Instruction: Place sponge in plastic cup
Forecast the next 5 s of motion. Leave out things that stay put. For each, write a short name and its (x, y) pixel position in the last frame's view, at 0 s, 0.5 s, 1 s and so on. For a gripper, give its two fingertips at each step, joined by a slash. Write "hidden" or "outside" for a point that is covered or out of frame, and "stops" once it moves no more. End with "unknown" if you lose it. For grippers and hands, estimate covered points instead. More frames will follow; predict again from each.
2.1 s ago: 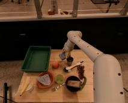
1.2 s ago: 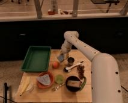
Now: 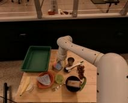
blue sponge: (59, 66) (59, 70) (59, 74) (59, 77) stops
robot's right gripper: (60, 66)/(59, 66) (59, 70)/(58, 70) (59, 74)/(58, 74) (59, 77)/(58, 77) (63, 79)/(55, 77) (66, 79)/(52, 76) (66, 79)/(52, 76) (66, 78)/(52, 76) (66, 78)/(52, 76) stops

